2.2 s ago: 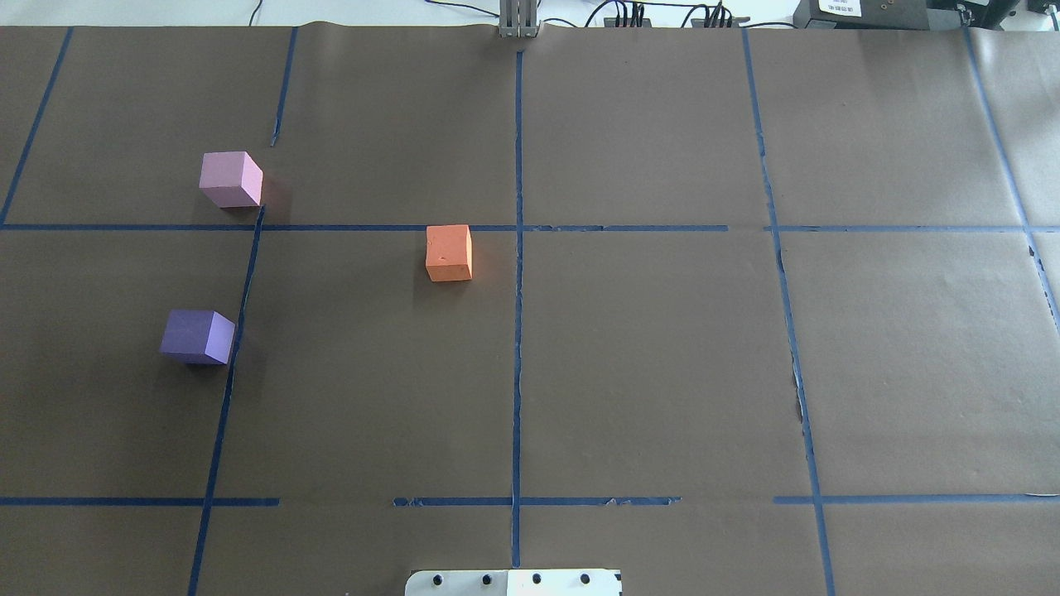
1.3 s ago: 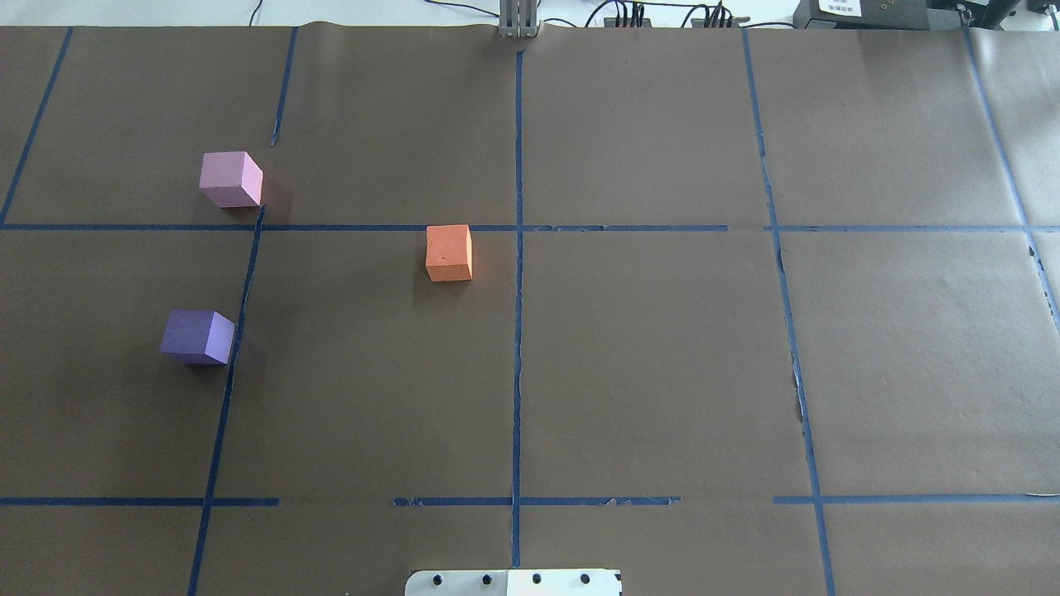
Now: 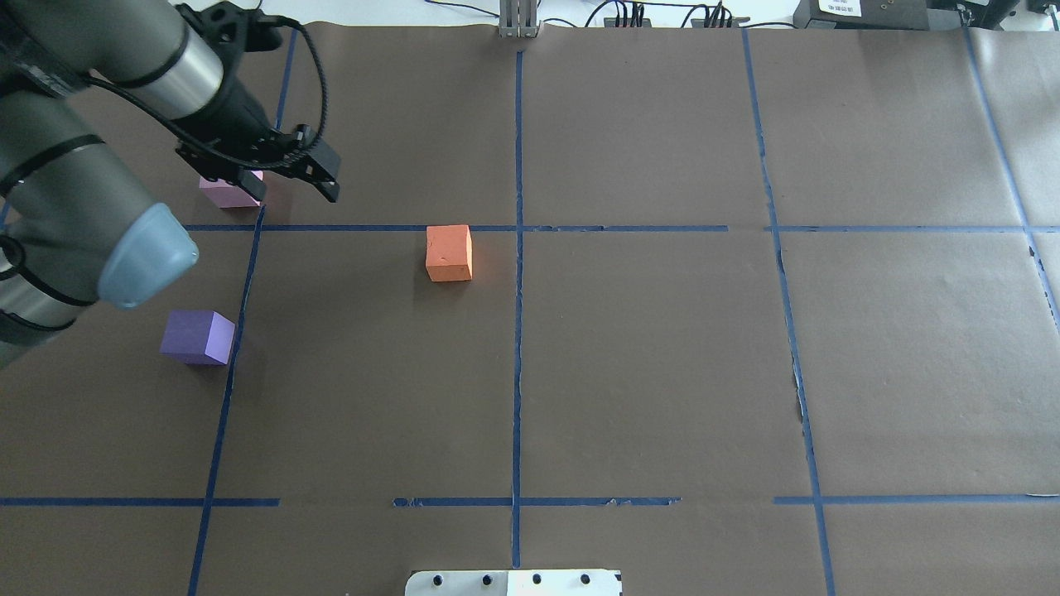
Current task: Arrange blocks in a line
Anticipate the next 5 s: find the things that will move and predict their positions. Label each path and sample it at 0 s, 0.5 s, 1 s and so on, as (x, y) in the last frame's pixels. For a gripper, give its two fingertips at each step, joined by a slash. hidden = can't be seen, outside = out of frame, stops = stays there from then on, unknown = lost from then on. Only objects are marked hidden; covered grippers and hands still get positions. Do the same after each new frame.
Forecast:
orange block: (449, 253) (449, 253) (449, 253) (449, 253) (449, 253) (449, 253) (449, 252) (446, 238) (378, 248) (310, 257) (266, 239)
robot's left gripper: (264, 193)/(330, 195) (373, 240)/(441, 240) (415, 252)/(480, 252) (418, 240)/(481, 238) (417, 237)/(478, 235) (420, 244)/(479, 243) (424, 252)/(482, 250) (431, 242)/(466, 242) (372, 244)/(409, 244) (297, 263)/(333, 263) (249, 230)/(285, 232)

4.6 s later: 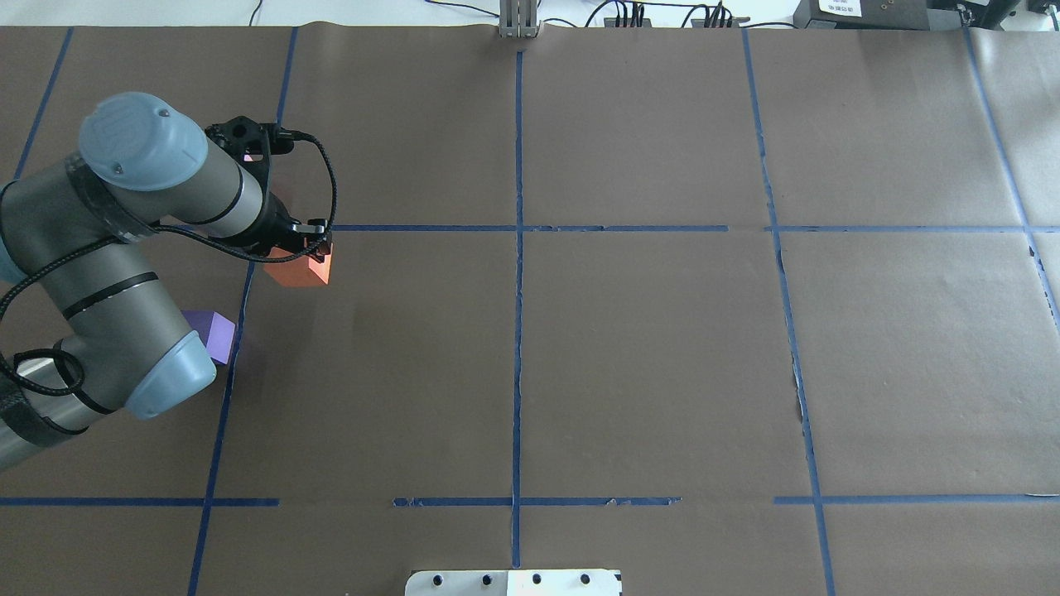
orange block: (300, 258) (260, 235) (239, 237) (219, 242) (205, 247) (212, 255) (214, 264) stops
robot's left gripper: (288, 258)/(324, 258) (245, 228)/(280, 231) (209, 230)/(244, 234) (193, 236)/(228, 240) (188, 243)/(223, 247) (197, 251)/(231, 255) (193, 255)/(237, 261) (179, 240)/(239, 249) (148, 177)/(211, 189) (35, 146)/(99, 161) outside

